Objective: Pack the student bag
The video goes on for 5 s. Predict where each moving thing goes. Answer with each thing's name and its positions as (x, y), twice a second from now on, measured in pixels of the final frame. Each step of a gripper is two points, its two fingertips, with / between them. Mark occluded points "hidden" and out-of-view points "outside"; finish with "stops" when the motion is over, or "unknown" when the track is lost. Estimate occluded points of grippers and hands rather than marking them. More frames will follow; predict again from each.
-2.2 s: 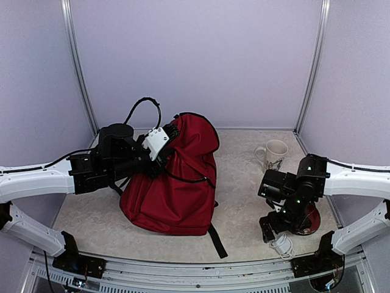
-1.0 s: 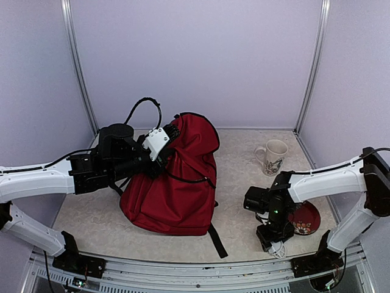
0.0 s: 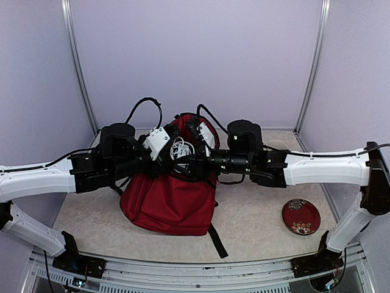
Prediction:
white charger with coiled cable: (182, 155) (185, 169) (189, 180) (189, 180) (182, 180) (186, 183) (190, 188) (190, 192) (190, 193) (190, 191) (194, 185)
robot's right gripper: (172, 163)/(180, 153) (184, 192)/(191, 181) (175, 177)/(191, 158) (197, 176)/(203, 172) (182, 181)/(183, 180) (194, 202)/(197, 199) (189, 169)/(192, 167) (181, 188)/(184, 186) (216, 168)/(224, 165) (208, 197)/(209, 196) (222, 173)/(222, 173)

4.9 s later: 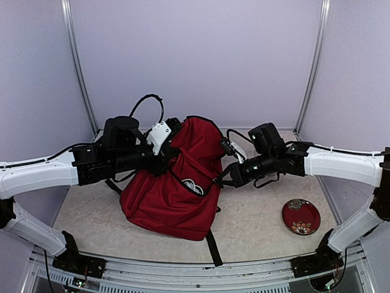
red backpack: (177, 181) (186, 189) (183, 199) (185, 205) (194, 205) (206, 212) (215, 220) (218, 219) (218, 217) (205, 207) (194, 200)
white charger with coiled cable: (192, 188) (202, 174) (201, 180) (200, 184) hidden hidden hidden hidden hidden hidden hidden
robot's left gripper: (178, 148)/(179, 150) (181, 160)/(183, 160) (175, 174)/(188, 201) (144, 120)/(162, 123) (155, 175)/(169, 177) (178, 189)/(191, 196) (184, 166)/(197, 178) (204, 164)/(213, 177) (202, 169)/(202, 170) (180, 160)/(181, 160) (172, 156)/(173, 156)
robot's right gripper: (217, 180)/(217, 180) (211, 156)/(211, 156) (206, 163)/(206, 163) (201, 161)/(201, 161) (198, 145)/(198, 145) (193, 151)/(193, 151) (205, 158)/(205, 158) (213, 157)/(213, 157) (221, 160)/(221, 160) (239, 190)/(239, 190) (230, 198)/(231, 196)

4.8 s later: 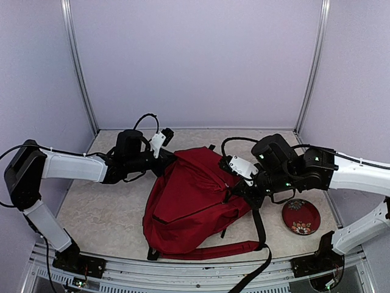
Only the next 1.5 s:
robot's left gripper: (173, 155)/(174, 156) (162, 135)/(176, 148) (92, 116)/(112, 111) (75, 151)/(95, 142)
robot's right gripper: (233, 194)/(233, 194) (237, 164)/(254, 147) (308, 111)/(330, 118) (315, 151)/(334, 162)

